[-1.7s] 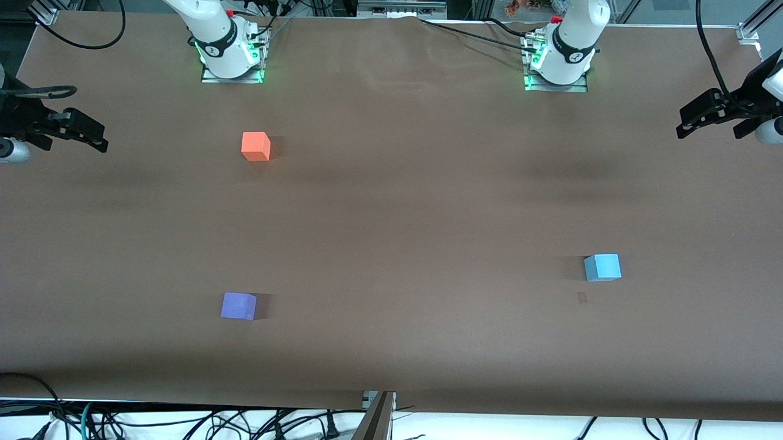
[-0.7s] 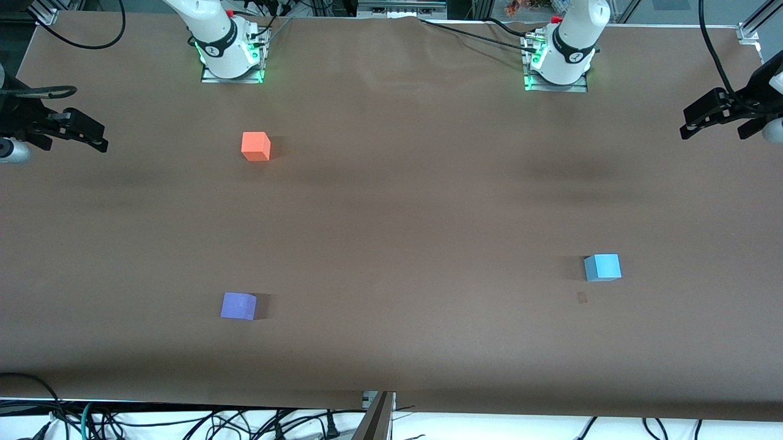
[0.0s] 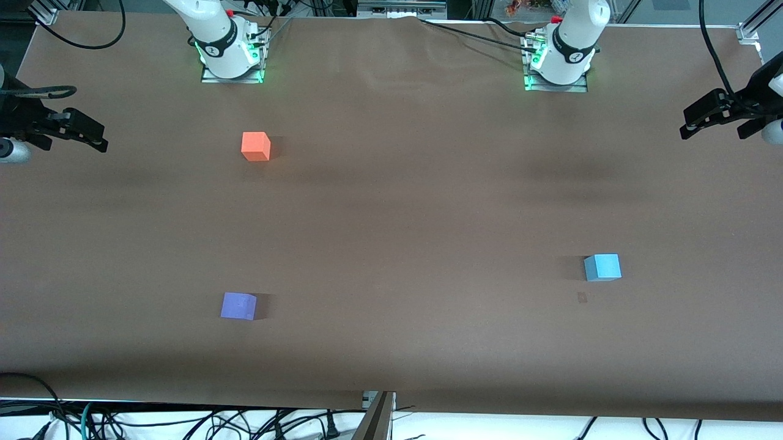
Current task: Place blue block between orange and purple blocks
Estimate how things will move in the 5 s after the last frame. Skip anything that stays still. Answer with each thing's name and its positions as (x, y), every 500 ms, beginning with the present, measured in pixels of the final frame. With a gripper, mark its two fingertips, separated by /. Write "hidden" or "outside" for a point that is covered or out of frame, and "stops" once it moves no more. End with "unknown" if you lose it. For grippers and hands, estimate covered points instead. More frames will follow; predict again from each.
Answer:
robot's left gripper: (684, 134)/(737, 133) (685, 132)/(738, 131) (682, 136)/(734, 134) (676, 143)/(726, 138) (672, 151)/(721, 146) (643, 200)/(686, 195) (603, 255)/(639, 250) (589, 268)/(621, 264) (584, 270)/(615, 267) (584, 267)/(604, 266) (507, 252)/(528, 251)

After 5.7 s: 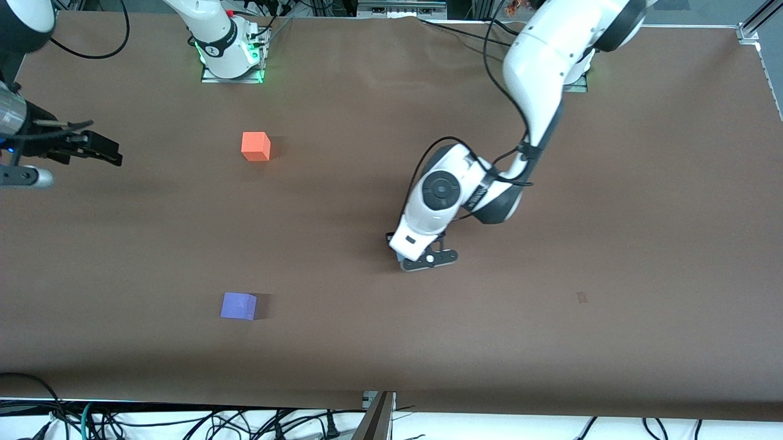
light blue block: hidden hidden (382, 244) (382, 244) (382, 244) (382, 244) (382, 244) (380, 248) (343, 255) (286, 255) (261, 241)
robot's left gripper: (399, 246)/(419, 242) (372, 243)/(398, 238) (400, 248)/(436, 242) (527, 250)/(568, 245) (609, 158)/(655, 151) (652, 154)/(699, 149) (683, 151)/(729, 144) (678, 150)/(725, 143) (705, 146)/(756, 138) (693, 143)/(746, 135) (688, 154)/(740, 147)
robot's right gripper: (70, 159)/(118, 161) (103, 182)/(145, 183) (200, 211)/(239, 209) (297, 223)/(332, 229) (355, 229)/(386, 237) (361, 233)/(392, 240) (365, 234)/(396, 241) (367, 237)/(392, 243) (340, 250)/(362, 254) (257, 244)/(279, 245) (236, 229)/(257, 230)

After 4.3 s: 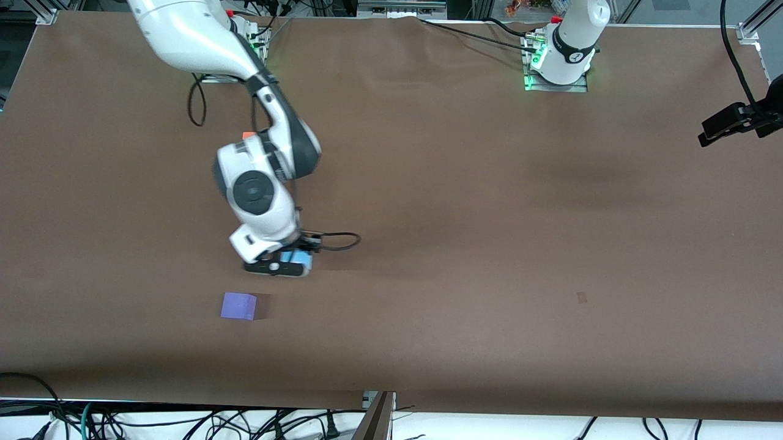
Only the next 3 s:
light blue block: (296, 260) (271, 246) (246, 232) stops
robot's left gripper: (703, 141)/(756, 132) (685, 149)/(736, 142) (695, 154)/(746, 150) (689, 152)/(739, 149) (680, 150)/(729, 149) (667, 149)/(717, 149) (666, 148)/(716, 148)
robot's right gripper: (286, 249)/(308, 252) (239, 234)/(260, 235) (228, 226)/(248, 226) (212, 228)/(248, 228) (165, 210)/(209, 211) (105, 189)/(154, 187) (53, 160)/(107, 158)

